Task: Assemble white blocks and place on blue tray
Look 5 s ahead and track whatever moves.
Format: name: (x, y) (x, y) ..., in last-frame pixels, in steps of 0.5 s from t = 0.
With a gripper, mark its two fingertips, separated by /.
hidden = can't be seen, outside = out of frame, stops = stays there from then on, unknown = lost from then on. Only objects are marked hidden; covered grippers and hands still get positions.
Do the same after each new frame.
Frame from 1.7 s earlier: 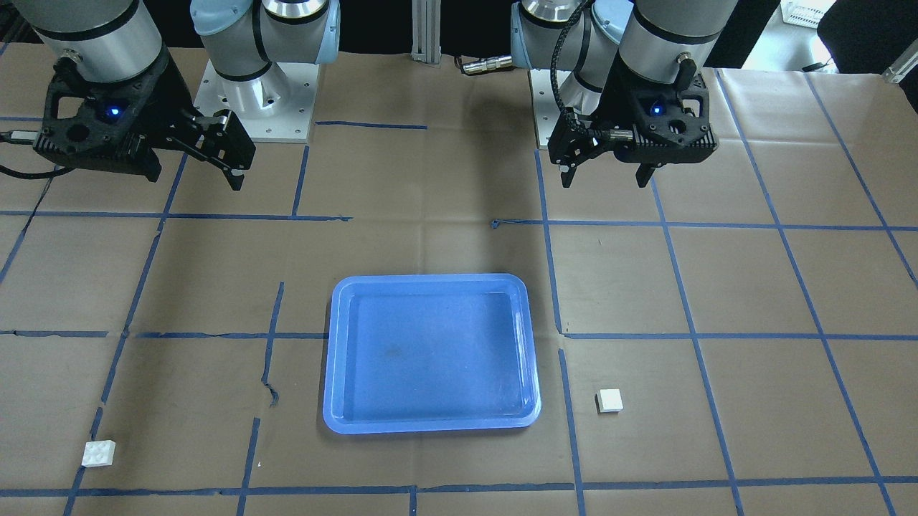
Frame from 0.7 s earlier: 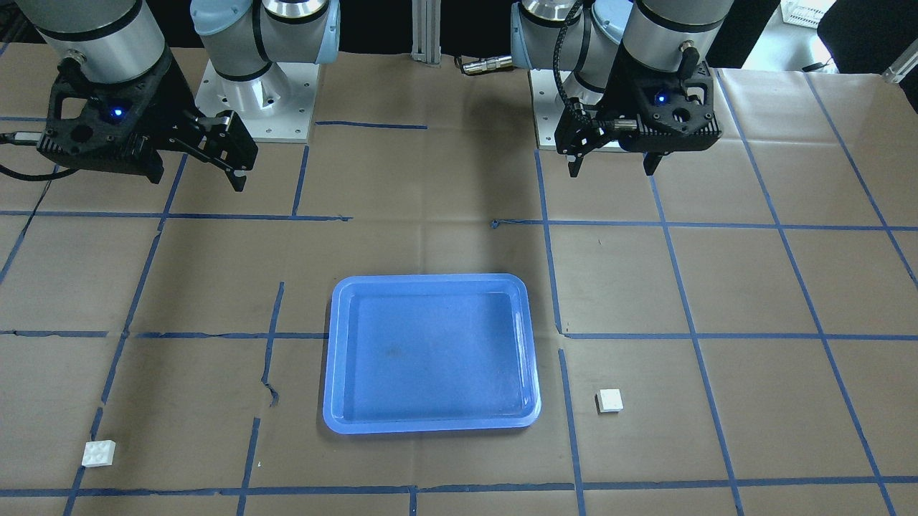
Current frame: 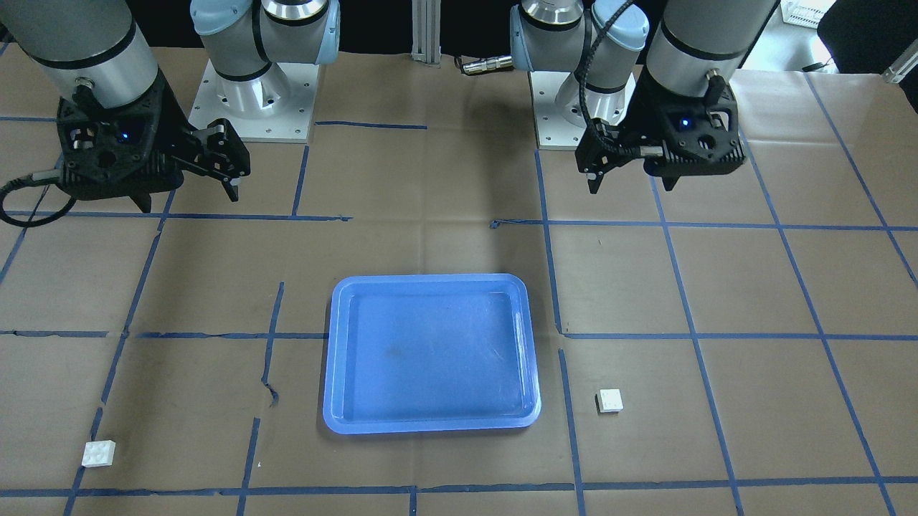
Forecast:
white block: (610, 400) (610, 400) (610, 400) (610, 400) hidden hidden hidden hidden hidden (440, 351) hidden
white block: (97, 453) (97, 453) (97, 453) (97, 453) (97, 453) (97, 453) (97, 453) (95, 452) (84, 449) (73, 445) (103, 406)
robot's left gripper: (689, 225)/(623, 229) (707, 312)/(646, 316) (681, 364)/(626, 368) (652, 397)/(600, 400) (631, 405)/(589, 406) (618, 406)/(598, 406) (600, 391)/(580, 384) (526, 375)/(513, 359) (459, 355)/(456, 336) (440, 355)/(440, 337) (434, 364)/(435, 327)
robot's right gripper: (217, 214)/(140, 241) (142, 252)/(82, 309) (25, 341)/outside outside (35, 426)/(12, 499) (91, 422)/(78, 486) (103, 424)/(92, 485) (103, 430)/(94, 477) (101, 443)/(96, 467) (78, 437)/(70, 463) (103, 394)/(95, 420)

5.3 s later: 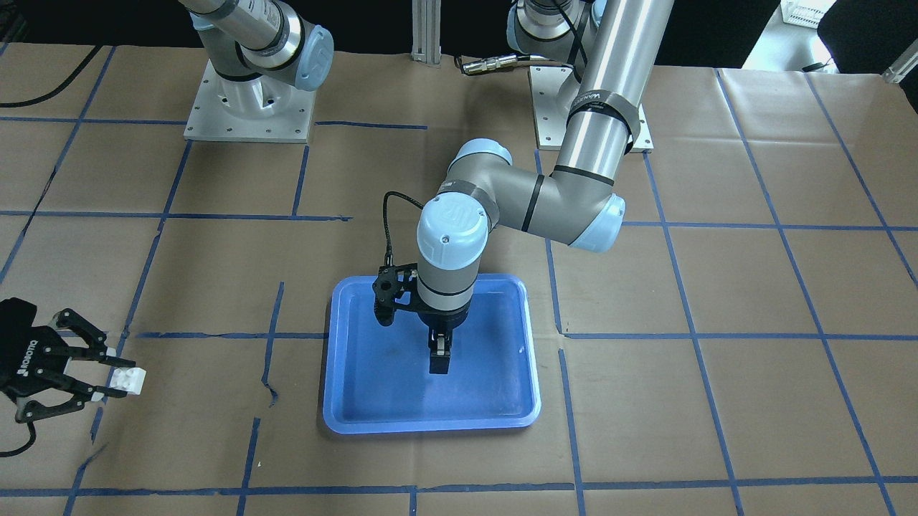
white block: (126, 380) (213, 367) (299, 355) (391, 349) (408, 347) (414, 347) (415, 348) (418, 347) stops
robot's left gripper: (436, 365)/(438, 319) (487, 322)/(480, 272) (561, 248)/(539, 196) (613, 205)/(566, 163) (649, 181)/(581, 162) (652, 161)/(585, 166) (654, 159)/(590, 170) (667, 162)/(598, 167) (668, 157)/(599, 162) stops
robot's right gripper: (131, 369)/(123, 393) (191, 342)/(182, 365) (304, 342)/(296, 364) (405, 337)/(399, 357) (418, 336)/(414, 355) (415, 340)/(413, 358) (418, 339)/(416, 357) (421, 337)/(419, 355) stops

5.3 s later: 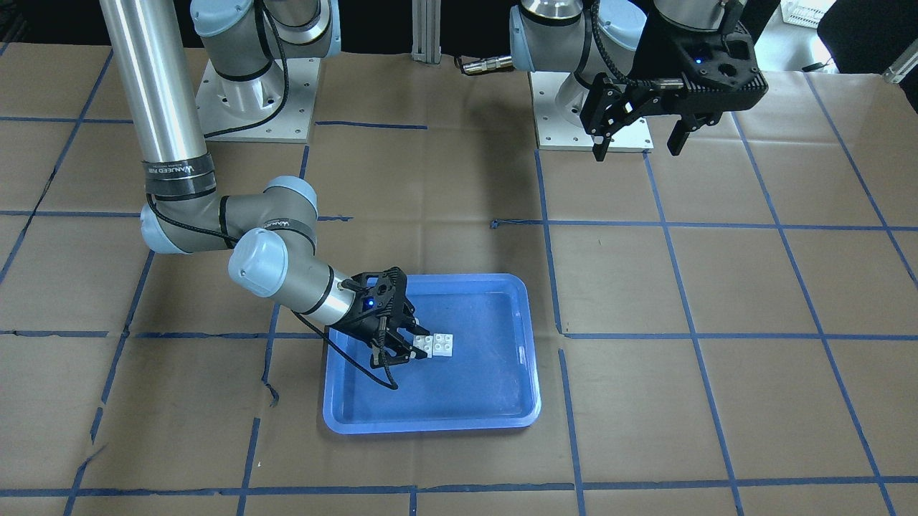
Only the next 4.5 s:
robot's right gripper: (425, 335)/(423, 353) (425, 335)/(423, 354) (426, 333)/(424, 354) (430, 326)/(426, 356) (430, 319)/(417, 369) (410, 308)/(376, 357) (343, 288)/(286, 327) (254, 254)/(177, 273) (224, 196)/(143, 199) (238, 188)/(160, 187)

